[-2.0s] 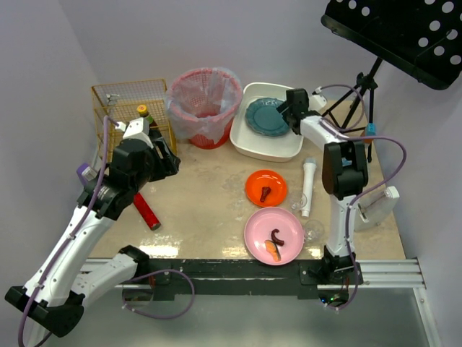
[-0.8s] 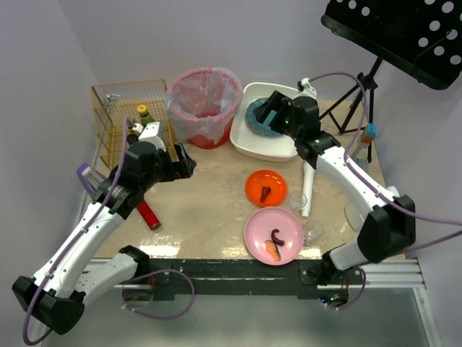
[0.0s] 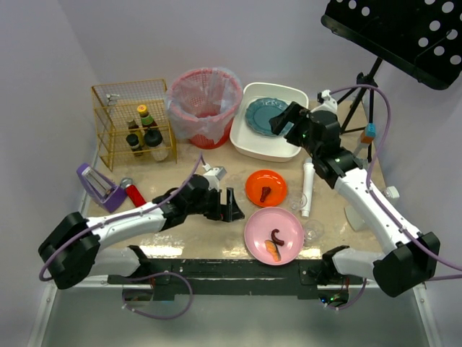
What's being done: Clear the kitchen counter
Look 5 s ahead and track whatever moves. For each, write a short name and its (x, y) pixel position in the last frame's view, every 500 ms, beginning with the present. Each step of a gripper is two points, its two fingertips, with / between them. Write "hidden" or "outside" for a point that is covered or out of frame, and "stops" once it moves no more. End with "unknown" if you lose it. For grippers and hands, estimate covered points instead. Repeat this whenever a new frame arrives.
pink plate: (274, 236) (274, 236) (274, 236) (273, 236) (260, 233) (241, 225) (227, 220) (218, 214) (215, 212) stops
toy salmon slice: (273, 250) (273, 250) (273, 250) (271, 250) (257, 247) (239, 239) (226, 233) (219, 228) (217, 225) stops
dark toy octopus tentacle: (276, 238) (276, 238) (276, 238) (275, 238) (262, 235) (243, 227) (230, 221) (221, 215) (218, 213) stops
robot's left gripper: (227, 213)/(244, 216) (235, 229)/(252, 232) (244, 231)/(254, 233) (246, 229)/(251, 230) (235, 226)/(236, 226) (208, 209)/(209, 209) (202, 215)/(202, 215) (190, 212)/(191, 212) stops
robot's right gripper: (271, 120)/(292, 129) (275, 121)/(295, 131) (274, 123)/(295, 132) (274, 123)/(294, 133) (273, 127)/(294, 136) (255, 153)/(273, 152) (248, 183)/(261, 180) (234, 198)/(245, 195) (232, 200)/(243, 200) (227, 200)/(237, 200) (229, 200)/(231, 201)

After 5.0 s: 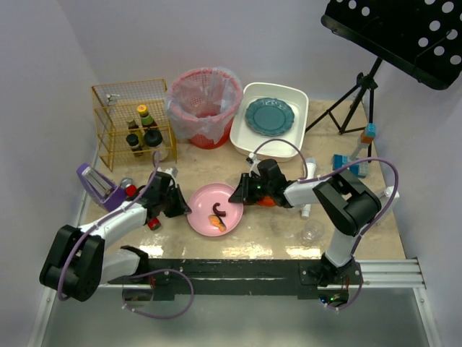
pink plate: (215, 210) (212, 207) (211, 193) (212, 133) (215, 80) (227, 63) (229, 58) (238, 62) (239, 64) (259, 47) (265, 64)
toy salmon slice: (217, 223) (214, 221) (212, 208) (209, 149) (208, 96) (220, 79) (221, 75) (232, 77) hidden hidden hidden
dark toy octopus tentacle: (218, 210) (215, 208) (214, 194) (216, 138) (218, 88) (230, 76) (222, 82) hidden hidden hidden hidden
robot's left gripper: (190, 211)/(190, 211) (182, 200)/(192, 197) (169, 171)/(182, 167) (150, 166)/(166, 160) (154, 173)/(169, 168) (158, 179)/(173, 174) (160, 179)/(175, 173) (163, 180)/(177, 175) (164, 179)/(177, 174) (165, 180)/(179, 175) (167, 183)/(180, 178)
robot's right gripper: (229, 200)/(231, 201) (227, 198)/(228, 198) (227, 184)/(228, 184) (237, 136)/(238, 137) (235, 82)/(237, 84) (248, 69)/(250, 70) (244, 62)/(247, 62) (251, 64)/(254, 64) (241, 71)/(243, 71) (280, 41)/(282, 42) (278, 81)/(279, 83)

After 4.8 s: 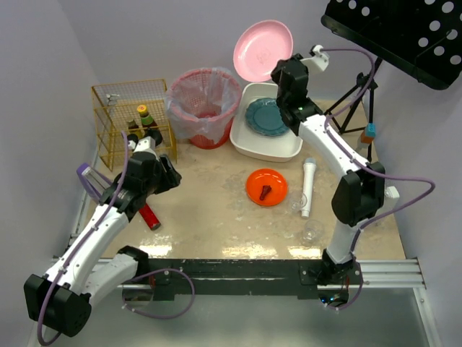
pink plate: (263, 51) (268, 80) (272, 104) (274, 109) (274, 112) stops
robot's left gripper: (166, 181)/(180, 176) (167, 183)/(181, 179) (168, 184)/(182, 180) (169, 185)/(182, 181) (171, 185)/(184, 181) (172, 187)/(185, 183) (173, 187)/(186, 183) (184, 186)/(204, 183) (213, 184)/(232, 185) (234, 191)/(248, 190) (245, 188)/(252, 188)
robot's right gripper: (281, 62)/(283, 64) (284, 94)/(285, 96) (286, 114)/(287, 116) (286, 114)/(288, 117) (282, 112)/(290, 122) (278, 118)/(289, 128) (281, 120)/(294, 131) (278, 106)/(297, 117) (271, 114)/(292, 116) (277, 116)/(297, 117) (278, 118)/(298, 120)

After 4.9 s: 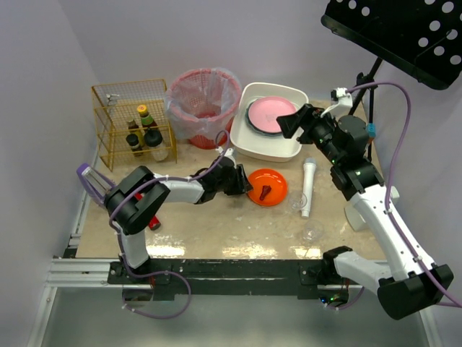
orange plate: (266, 188) (262, 191) (259, 193) (251, 179) (242, 146) (225, 123) (205, 104) (185, 85) (191, 76) (192, 72) (226, 85)
brown toy drumstick: (265, 193) (261, 195) (257, 198) (251, 186) (244, 156) (229, 134) (211, 115) (193, 97) (201, 93) hidden hidden
robot's left gripper: (244, 189)/(252, 188) (250, 187)/(251, 187) (244, 189)/(244, 189) (228, 175)/(229, 175) (221, 141)/(222, 141) (206, 111)/(207, 111) (188, 91)/(188, 90) (166, 80)/(167, 80) (172, 70)/(173, 70) (167, 71)/(167, 71) (204, 66)/(205, 66)
robot's right gripper: (278, 118)/(298, 120) (280, 118)/(299, 121) (279, 120)/(299, 124) (279, 119)/(298, 124) (280, 118)/(298, 123) (280, 118)/(298, 123) (280, 118)/(298, 123) (279, 120)/(297, 126) (277, 124)/(294, 129) (275, 127)/(293, 132) (286, 118)/(304, 124)

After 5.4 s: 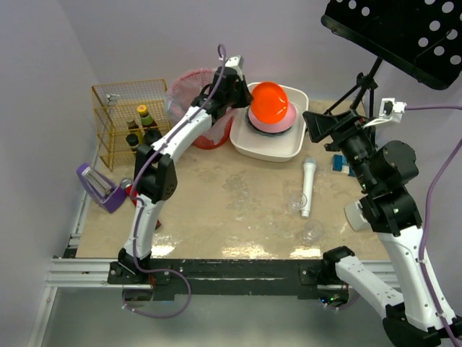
orange plate: (269, 103) (277, 103) (285, 108) (273, 106) (271, 112) stops
robot's left gripper: (251, 97)/(252, 97) (261, 101)/(261, 101) (267, 108)/(267, 108) (259, 108)/(260, 107) (257, 109)/(262, 107) (255, 112)/(266, 109) (260, 101)/(274, 97) (244, 89)/(268, 86) (237, 150)/(259, 152) (267, 187)/(287, 193) (278, 189)/(297, 195)
robot's right gripper: (305, 111)/(322, 115) (304, 119)/(321, 124) (302, 122)/(320, 128) (299, 128)/(317, 133) (299, 129)/(316, 134) (299, 129)/(316, 134) (298, 128)/(316, 134) (298, 126)/(317, 132) (301, 125)/(320, 132) (305, 125)/(323, 133) (305, 127)/(323, 135)

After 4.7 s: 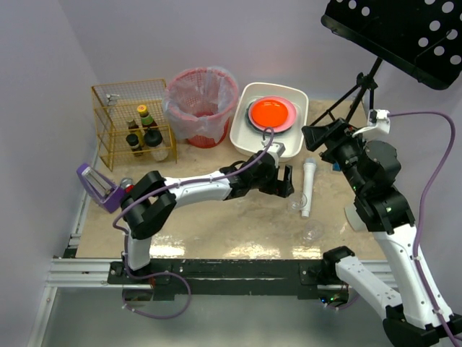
clear drinking glass: (297, 202) (297, 202) (296, 202) (278, 199) (242, 172) (245, 147) (251, 149) (256, 149) (257, 147) stops
robot's left gripper: (273, 184)/(293, 191) (277, 192)/(294, 197) (289, 196)/(294, 198) (276, 195)/(276, 195) (232, 159)/(232, 159) (235, 140)/(236, 140) (241, 141)/(241, 141) (252, 139)/(252, 139) (253, 137)/(253, 137) stops
robot's right gripper: (304, 126)/(323, 134) (306, 127)/(324, 135) (306, 128)/(324, 136) (300, 133)/(318, 141) (277, 134)/(292, 136) (267, 148)/(273, 133) (267, 156)/(268, 138) (266, 154)/(266, 140) (266, 151)/(265, 142) (265, 152)/(263, 143) (266, 148)/(265, 142)

